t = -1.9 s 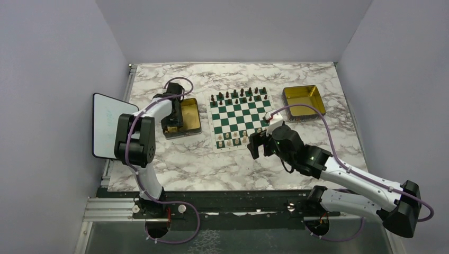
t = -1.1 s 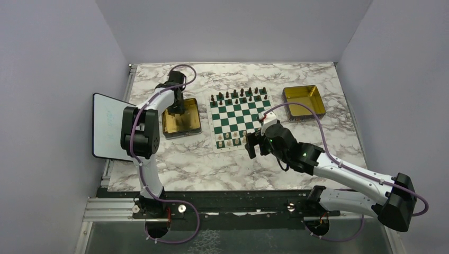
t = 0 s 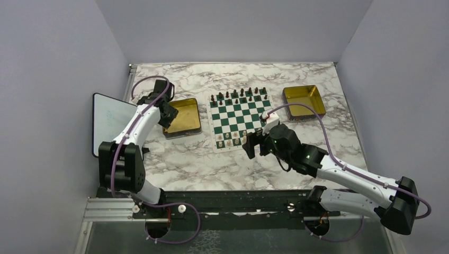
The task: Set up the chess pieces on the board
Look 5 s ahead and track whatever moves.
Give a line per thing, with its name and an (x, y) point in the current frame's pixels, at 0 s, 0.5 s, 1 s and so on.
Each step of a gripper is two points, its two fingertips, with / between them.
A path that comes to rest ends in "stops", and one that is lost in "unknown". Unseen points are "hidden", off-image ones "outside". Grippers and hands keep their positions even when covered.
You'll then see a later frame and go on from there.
light wooden chess pawn: (166, 129) hidden hidden hidden hidden (179, 109) (178, 109) (175, 110) (175, 110) (179, 108) (180, 108)
robot's left gripper: (169, 124)/(173, 117) (171, 136)/(174, 131) (169, 132)/(169, 132) (158, 123)/(158, 123) (163, 112)/(163, 112) (169, 111)/(170, 111) (169, 110)/(169, 110) (165, 111)/(165, 111) (165, 112)/(166, 112) (170, 109)/(172, 109) (173, 100)/(176, 100)
robot's right gripper: (243, 145)/(261, 136) (243, 145)/(262, 136) (243, 145)/(261, 136) (243, 145)/(261, 137) (243, 145)/(262, 136) (244, 144)/(263, 135) (244, 144)/(263, 135) (244, 144)/(263, 135) (245, 143)/(263, 135) (238, 126)/(258, 118) (240, 131)/(259, 122)

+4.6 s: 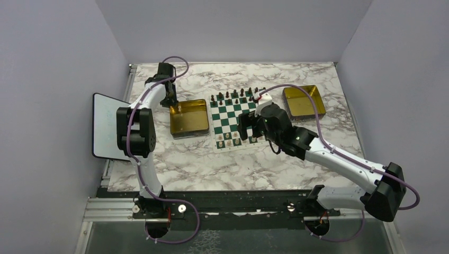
robot's left gripper: (170, 107)/(172, 106) (177, 100)/(179, 100) (178, 103)/(182, 102) (176, 108)/(180, 108) (177, 110)/(179, 110) (173, 110)/(174, 110) (172, 113)/(173, 112) (173, 111)/(174, 111) (194, 114)/(195, 114) (220, 144)/(220, 144) (223, 151)/(223, 151)
robot's right gripper: (237, 127)/(257, 119) (241, 132)/(260, 123) (242, 132)/(261, 124) (242, 132)/(261, 124) (240, 134)/(258, 126) (239, 134)/(257, 126) (238, 134)/(257, 126) (238, 136)/(256, 127) (235, 142)/(247, 130) (235, 157)/(237, 142) (228, 154)/(228, 140)

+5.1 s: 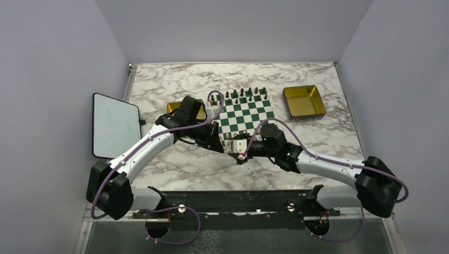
robot's left gripper: (223, 151)/(224, 151) (224, 150)/(225, 150) (224, 152)/(225, 152) (223, 149)/(225, 150) (218, 140)/(224, 142) (218, 138)/(223, 139) (221, 139)/(223, 139) (223, 138)/(223, 138) (228, 121)/(228, 121) (250, 122)/(250, 122) (253, 123)/(253, 123)
robot's right gripper: (227, 154)/(227, 140) (224, 154)/(223, 145) (224, 153)/(223, 149) (223, 154)/(223, 150) (222, 147)/(223, 145) (222, 144)/(223, 142) (222, 143)/(223, 141) (222, 148)/(231, 137) (246, 146)/(261, 132) (266, 148)/(281, 135) (269, 150)/(285, 137)

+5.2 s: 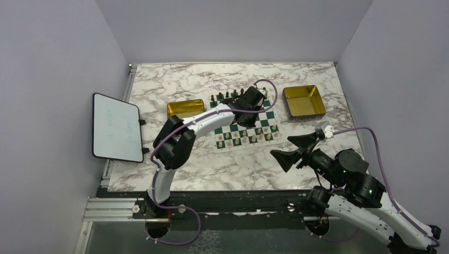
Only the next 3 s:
robot's left gripper: (252, 124)/(253, 124) (250, 128)/(251, 129) (251, 130)/(252, 130) (252, 131)/(252, 131) (250, 130)/(253, 131) (252, 124)/(256, 126) (242, 100)/(250, 102)
robot's right gripper: (271, 150)/(287, 137) (271, 150)/(287, 137) (271, 150)/(287, 137) (271, 150)/(287, 137) (270, 151)/(285, 139) (268, 152)/(283, 140) (263, 151)/(280, 144)

